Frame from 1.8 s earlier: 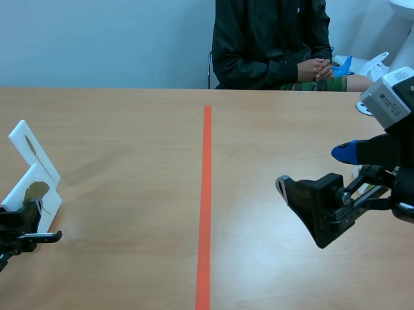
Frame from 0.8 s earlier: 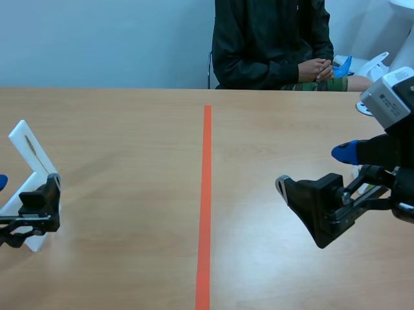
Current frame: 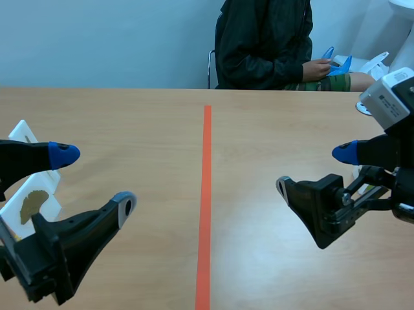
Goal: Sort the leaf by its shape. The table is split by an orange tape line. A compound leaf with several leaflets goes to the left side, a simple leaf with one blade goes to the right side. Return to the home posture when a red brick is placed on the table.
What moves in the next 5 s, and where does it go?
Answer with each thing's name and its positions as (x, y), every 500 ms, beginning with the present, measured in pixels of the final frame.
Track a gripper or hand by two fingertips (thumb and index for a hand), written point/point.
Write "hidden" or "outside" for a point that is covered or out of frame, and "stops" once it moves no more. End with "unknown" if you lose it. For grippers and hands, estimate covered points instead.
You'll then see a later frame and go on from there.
white card with maple leaf: hidden hidden hidden hidden (334, 61) (337, 37) (310, 41) (254, 80) (205, 191) (205, 219) (205, 219)
hand on the left: (331, 61)/(331, 66) (332, 61)/(330, 67) (333, 61)/(331, 67) (332, 61)/(331, 66) (327, 58)/(328, 64) (328, 42)/(338, 45) (301, 48)/(313, 51) (241, 84)/(250, 88) (201, 170)/(202, 184) (221, 201)/(192, 202) (304, 76)/(297, 84)
hand on the right: outside outside outside outside (331, 54)/(334, 58) (343, 29)/(348, 29) (338, 36)/(347, 44) (334, 64)/(345, 69) (335, 75)/(347, 79) (334, 77)/(347, 81) (324, 52)/(334, 55)
robot's left gripper: (72, 154)/(122, 191) (93, 159)/(147, 189) (94, 166)/(147, 195) (94, 172)/(147, 201) (94, 172)/(147, 201) (94, 172)/(147, 201) (94, 172)/(147, 201) (94, 172)/(147, 201) (94, 172)/(147, 201) (97, 173)/(149, 204) (102, 177)/(152, 214)
robot's right gripper: (282, 186)/(332, 157) (282, 190)/(332, 162) (290, 197)/(341, 167) (289, 193)/(341, 163) stops

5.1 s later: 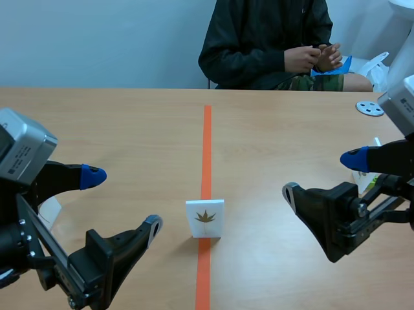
white card with maple leaf: (205, 219) (205, 219) (205, 219) (205, 219) (205, 219) (206, 219) (216, 211) (237, 189) (189, 189) (124, 194) (79, 203)
hand on the left: (320, 51)/(318, 60) (323, 60)/(325, 65) (322, 60)/(325, 65) (322, 60)/(325, 65) (322, 60)/(325, 65) (322, 45)/(329, 49) (321, 30)/(332, 34) (320, 51)/(324, 57) (318, 49)/(324, 55) (315, 41)/(325, 46) (315, 42)/(325, 47)
hand on the right: (322, 47)/(332, 50) (325, 59)/(317, 77) (324, 60)/(316, 77) (324, 60)/(316, 77) (324, 60)/(316, 77) (320, 60)/(321, 69) (316, 59)/(327, 61) (321, 58)/(321, 68) (320, 59)/(321, 69) stops
robot's left gripper: (101, 178)/(152, 215) (112, 202)/(156, 236) (146, 204)/(184, 242) (172, 207)/(206, 242) (182, 198)/(217, 229) (201, 213)/(211, 223) (209, 217)/(210, 217) (239, 191)/(240, 191) (187, 173)/(187, 173) (104, 197)/(105, 197) (61, 194)/(62, 194)

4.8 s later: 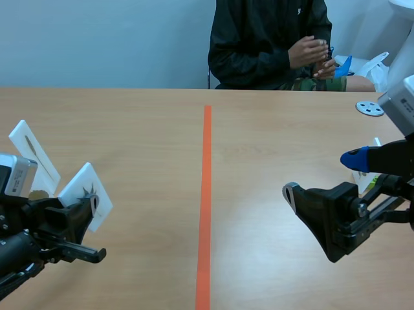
white card with maple leaf: (85, 198) (70, 211) (61, 224) (61, 230) stops
hand on the left: (314, 37)/(326, 41) (317, 51)/(324, 55) (318, 59)/(322, 62) (320, 40)/(326, 44) outside outside outside outside outside (331, 58)/(335, 65) (325, 50)/(332, 55)
hand on the right: (318, 62)/(323, 67) (322, 62)/(318, 73) (324, 61)/(316, 77) (320, 63)/(319, 71) (312, 66)/(327, 61) (314, 60)/(324, 63) (314, 60)/(321, 65) (321, 65)/(328, 69) outside outside (344, 35)/(345, 41)
robot's left gripper: (87, 197)/(87, 197) (61, 206)/(61, 206) (62, 223)/(63, 222) (59, 227)/(64, 227) (53, 224)/(68, 223) (45, 217)/(61, 215) (38, 178)/(57, 178) (76, 140)/(129, 175) (106, 172)/(159, 201) (104, 174)/(157, 197) (104, 177)/(156, 200)

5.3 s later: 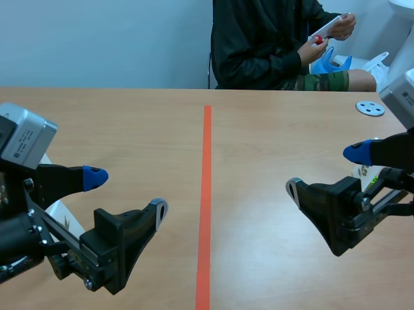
white card with fern leaf: (325, 30) (313, 46) (271, 104) (229, 163) (204, 199) (205, 201) (205, 201) (205, 201) (205, 201) (205, 201) (206, 195)
hand on the left: (318, 38)/(328, 39) (301, 54)/(314, 56) (268, 102)/(268, 105) (236, 151)/(221, 154) (245, 142)/(229, 146) (316, 46)/(320, 54) (318, 61)/(323, 65) (319, 63)/(324, 67) stops
hand on the right: (342, 17)/(334, 30) (348, 46)/(351, 54) (339, 58)/(345, 65) (330, 70)/(340, 75) (323, 77)/(335, 81) (321, 77)/(332, 79) (326, 68)/(330, 76) outside outside outside outside
robot's right gripper: (292, 188)/(344, 157) (292, 188)/(344, 157) (292, 188)/(343, 157) (292, 188)/(343, 157) (292, 188)/(343, 157) (291, 190)/(342, 158) (277, 185)/(323, 158) (225, 213)/(261, 179) (196, 224)/(230, 188) (177, 230)/(205, 195) (187, 219)/(198, 206)

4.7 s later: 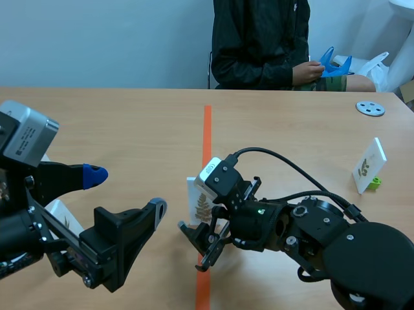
white card with fern leaf: (205, 201) (207, 192) (223, 184) (295, 179) (367, 175) (379, 175) (382, 181) (380, 188) stops
white card with round leaf: hidden hidden hidden hidden (350, 66) (332, 52) (329, 56) stops
hand on the left: (320, 63)/(325, 67) (321, 63)/(325, 67) (322, 63)/(326, 67) (322, 63)/(327, 67) (323, 62)/(328, 67) (321, 57)/(329, 60) stops
hand on the right: outside outside outside outside (348, 56)/(351, 63) (340, 41)/(334, 49) (341, 63)/(344, 73) (343, 72)/(349, 80) stops
robot's right gripper: (182, 224)/(202, 200) (191, 219)/(194, 214) (213, 183)/(215, 181) (304, 170)/(307, 169) (365, 172)/(368, 172) (365, 175)/(368, 176) (371, 181)/(374, 182) (364, 187)/(383, 189) (357, 168)/(393, 169) (361, 145)/outside (339, 147)/(392, 134)

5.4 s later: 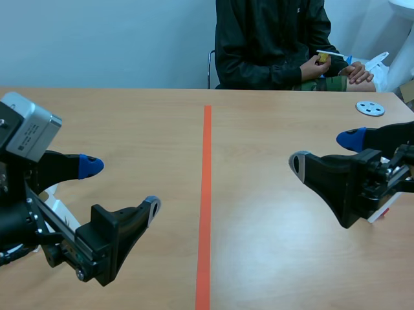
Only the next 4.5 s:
white card with round leaf: (329, 54) (316, 48) (265, 84) (209, 177) (202, 205) stops
hand on the left: (318, 56)/(330, 57) (307, 51)/(319, 53) (258, 79)/(262, 88) (214, 160)/(197, 169) (250, 119)/(232, 127) outside outside outside outside (318, 57)/(323, 62)
hand on the right: (344, 72)/(349, 79) (344, 72)/(349, 79) (343, 71)/(349, 79) (343, 73)/(349, 81) (343, 72)/(349, 82) outside outside outside outside (323, 63)/(325, 76)
robot's left gripper: (99, 166)/(150, 196) (99, 166)/(150, 196) (99, 166)/(150, 196) (99, 166)/(150, 196) (98, 174)/(148, 203) (131, 176)/(180, 215) (154, 179)/(197, 211) (171, 181)/(208, 213) (181, 184)/(219, 211) (183, 189)/(216, 213)
robot's right gripper: (296, 162)/(337, 142) (304, 163)/(349, 144) (304, 166)/(350, 146) (306, 165)/(353, 146) stops

